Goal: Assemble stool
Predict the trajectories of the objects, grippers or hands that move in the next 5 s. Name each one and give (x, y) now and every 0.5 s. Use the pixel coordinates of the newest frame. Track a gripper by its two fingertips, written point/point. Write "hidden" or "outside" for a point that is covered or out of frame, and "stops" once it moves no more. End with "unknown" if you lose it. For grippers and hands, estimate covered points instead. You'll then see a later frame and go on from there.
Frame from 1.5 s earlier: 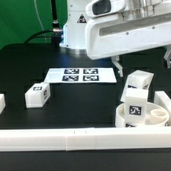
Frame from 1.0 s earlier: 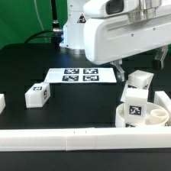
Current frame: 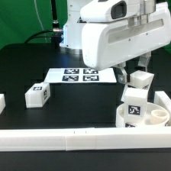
white tagged stool leg: (137, 90) (138, 90) (139, 91) (142, 91) (144, 90) (145, 90) (145, 89) (146, 88) stops
white tagged stool leg: (135, 107) (134, 106) (132, 106) (129, 103) (126, 102) (126, 100) (125, 98) (123, 96) stops
round white stool seat: (143, 118) (144, 118) (145, 118) (145, 118) (145, 118) (144, 118) (143, 117) (143, 115) stops
gripper: (127, 81)/(139, 76) (126, 81)/(140, 76) (129, 79)/(147, 78) (135, 78)/(151, 79) (142, 76)/(156, 79) (147, 76)/(156, 80) (153, 76)/(152, 81) (157, 75)/(150, 81) (162, 63)/(153, 72) (158, 64)/(161, 73) (155, 62)/outside

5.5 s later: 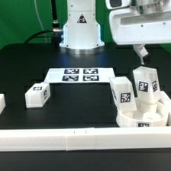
white tagged stool leg: (147, 87) (147, 87) (147, 87) (147, 87) (147, 87) (146, 87) (146, 87) (149, 87) (152, 87) (154, 88) (156, 89)
white tagged stool leg: (123, 96) (123, 96) (123, 96) (123, 96) (123, 96) (123, 96) (123, 96) (123, 95) (123, 94) (123, 93) (123, 92)
gripper: (148, 65)/outside (145, 67)/outside (145, 69)/outside (146, 71)/(169, 61) (143, 78)/(164, 68) (141, 81)/(160, 72) (145, 79)/(156, 74) (143, 78)/(159, 75) (144, 77)/(162, 77) (147, 76)/(163, 78) (150, 76)/(160, 81)

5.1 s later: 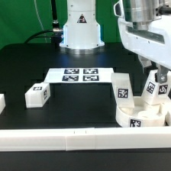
gripper: (151, 76)/(159, 81) (155, 75)/(158, 82) (157, 71)/(163, 82) (153, 71)/(168, 81) (153, 71)/outside (150, 73)/outside (150, 78)/outside (148, 81)/outside (157, 92)/(166, 78) (157, 92)/(158, 79) (156, 89)/(156, 82)

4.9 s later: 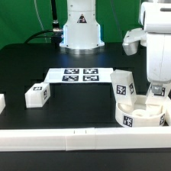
white tagged stool leg: (159, 90) (157, 91) (156, 92) (158, 93) (158, 93) (155, 93) (155, 93) (155, 93) (154, 93) stops
white tagged stool leg: (124, 89) (123, 90) (122, 89) (125, 89) (126, 89) (126, 89) (128, 88) stops
round white stool seat: (141, 111) (139, 112) (137, 112) (141, 112) stops
gripper: (156, 90)/(156, 82) (154, 89)/(156, 83) (148, 89)/(159, 85) (151, 89)/(167, 87) (150, 88)/(167, 88) (150, 87)/(165, 90) (154, 86)/(164, 91) (156, 86)/(161, 92) (161, 87)/(156, 92) (162, 85)/(156, 92) (169, 68)/(161, 77)

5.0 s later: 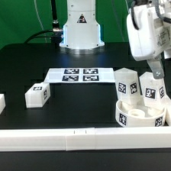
white tagged stool leg: (153, 92) (153, 92) (153, 92) (153, 92) (153, 92) (153, 92) (153, 92) (152, 92) (152, 93) (156, 92) (158, 92)
gripper: (169, 68)/(161, 77) (162, 70)/outside (159, 70)/outside (157, 70)/outside (157, 72)/outside (147, 80)/(169, 71) (147, 87)/(164, 77) (150, 86)/(158, 81) (148, 86)/(160, 82) (149, 83)/(166, 82) (150, 82)/(167, 83)

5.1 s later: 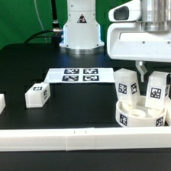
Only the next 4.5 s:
white tagged stool leg: (127, 88) (127, 88) (129, 86) (130, 85) (133, 84) (136, 84) stops
round white stool seat: (141, 112) (141, 112) (138, 111) (139, 110) (139, 109) stops
gripper: (150, 82)/(167, 83) (151, 81)/(166, 84) (154, 81)/(163, 85) (159, 80)/(161, 85) (160, 81)/(158, 86) (162, 79)/(152, 89) (154, 64)/(147, 72) (151, 65)/(147, 72) (128, 67)/(143, 72) (111, 71)/(140, 72)

